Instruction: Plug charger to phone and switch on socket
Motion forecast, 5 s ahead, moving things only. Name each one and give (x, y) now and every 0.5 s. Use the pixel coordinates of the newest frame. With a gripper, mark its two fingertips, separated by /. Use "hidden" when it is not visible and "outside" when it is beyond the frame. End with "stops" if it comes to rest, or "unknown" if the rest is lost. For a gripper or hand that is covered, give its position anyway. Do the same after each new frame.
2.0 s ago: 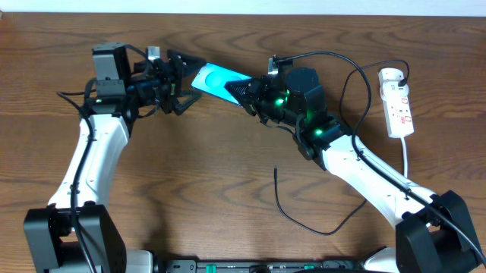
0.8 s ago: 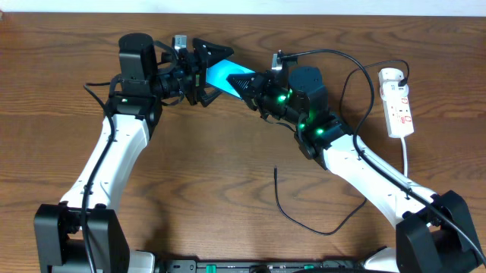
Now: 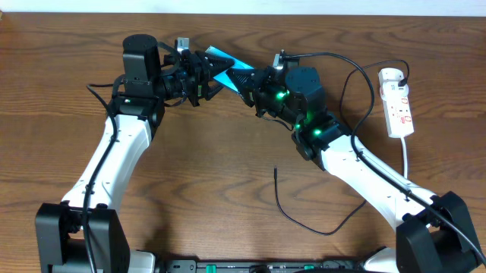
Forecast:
robot's left gripper: (230, 73)/(232, 61) (230, 70)/(231, 64) (230, 70)/(231, 64) (230, 70)/(231, 64) (229, 69)/(230, 63) (229, 67)/(230, 61) (228, 66)/(229, 60) (226, 63)/(226, 61) stops
robot's right gripper: (229, 74)/(229, 74) (229, 74)/(229, 74) (229, 75)/(229, 75) (228, 75)/(228, 75) (228, 75)/(228, 75) (227, 74)/(227, 74) (225, 75)/(225, 76) (222, 78)/(222, 78) stops

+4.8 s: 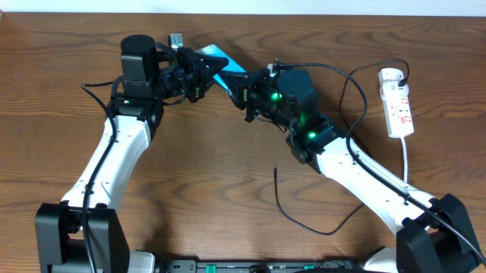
blue-screen Galaxy phone: (222, 70) (222, 70) (218, 68) (217, 67) (215, 66) (206, 64) (196, 66) (188, 68) stops
robot's left gripper: (225, 62)/(226, 60) (225, 62)/(226, 60) (223, 60)/(224, 59) (223, 58)/(223, 57) (221, 57)/(221, 56) (211, 55)/(211, 54) (199, 55)/(200, 54) (194, 59)/(194, 58) stops
robot's right gripper: (221, 78)/(221, 79) (220, 78)/(220, 79) (211, 85)/(212, 91) (204, 91)/(207, 101) (201, 90)/(206, 109) (199, 85)/(208, 114) (216, 72)/(224, 100) (234, 75)/(246, 103) (238, 82)/(252, 110) (244, 88)/(260, 116) (254, 92)/(275, 114)

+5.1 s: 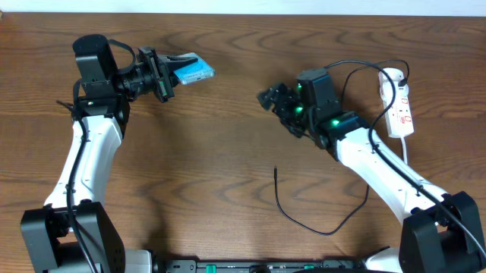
black charger cable: (344, 155) (344, 155) (344, 155) (344, 155) (344, 155) (344, 155) (344, 155) (344, 155) (344, 155) (342, 154) (332, 146)
robot's right gripper: (261, 97)/(282, 116) (280, 128)/(309, 140) (281, 163)/(314, 170) (268, 178)/(299, 181) (263, 185)/(289, 188) (263, 184)/(283, 186) (266, 181)/(280, 183) (271, 180)/(276, 181) (274, 181)/(274, 181) (276, 183)/(276, 183) (250, 160)/(250, 160)

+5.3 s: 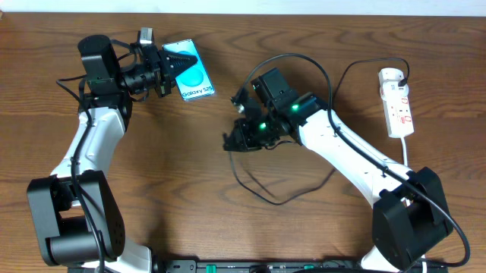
blue-screen Galaxy phone: (189, 70) (187, 71) (182, 70) (178, 66) (177, 62) (179, 61) (181, 61) (181, 61) (186, 61) stops
black charger cable: (319, 137) (313, 133) (314, 129) (313, 127) (311, 125) (309, 123) (308, 121) stops
robot's left gripper: (194, 59)/(194, 58) (192, 61)/(192, 60) (187, 59)/(187, 58) (183, 55)/(183, 55) (182, 51)/(182, 50) (184, 50)/(184, 49) (187, 49)/(187, 49) (189, 50)/(189, 49) (192, 49)/(192, 49) stops
robot's right gripper: (223, 146)/(223, 146) (215, 141)/(215, 141) (219, 132)/(219, 132) (218, 137)/(218, 137) (208, 128)/(208, 128) (206, 125)/(206, 125) (205, 120)/(205, 120) (207, 116)/(207, 116) (207, 115)/(207, 115) (206, 113)/(206, 113) (208, 110)/(208, 110)

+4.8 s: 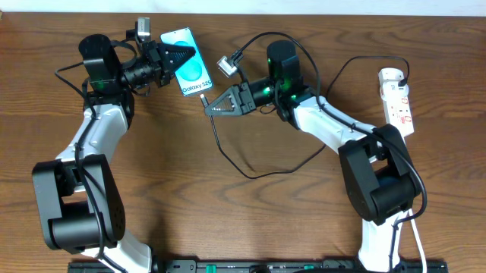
robot's right gripper: (207, 111)/(207, 111) (207, 110)/(207, 110) (207, 111)/(207, 111) (208, 111)/(208, 111) (208, 111)/(208, 111) (209, 111)/(209, 111) (211, 108)/(211, 108) (211, 107)/(211, 107) (208, 102)/(208, 102) stops

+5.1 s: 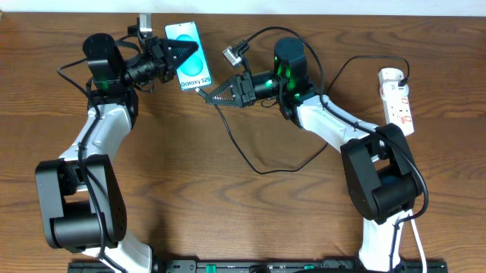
blue-screen Galaxy phone: (188, 56) (185, 51) (183, 49) (180, 46) (178, 44) (175, 42) (173, 40) (171, 39) (168, 38) (165, 37) (163, 36)
black charger cable: (308, 114) (307, 112) (307, 111) (306, 110) (306, 108) (306, 107) (306, 105) (305, 104) (303, 103) (301, 102) (298, 102)
robot's left gripper: (196, 45)/(196, 44) (192, 39)/(192, 39) (188, 37)/(188, 36) (185, 35)/(185, 34) (183, 33)/(184, 33) (179, 30)/(179, 29) (177, 28)/(177, 28) (176, 28)/(176, 27) (172, 26)/(172, 25) (168, 25)/(168, 24) (168, 25)/(168, 24)
robot's right gripper: (208, 99)/(208, 99) (207, 93)/(207, 93) (207, 86)/(207, 86) (207, 83)/(207, 83) (207, 81)/(207, 81) (207, 75)/(207, 75) (206, 71)/(206, 71) (206, 70)/(206, 70) (201, 69)/(201, 69) (192, 71)/(192, 71) (192, 70)/(192, 70)

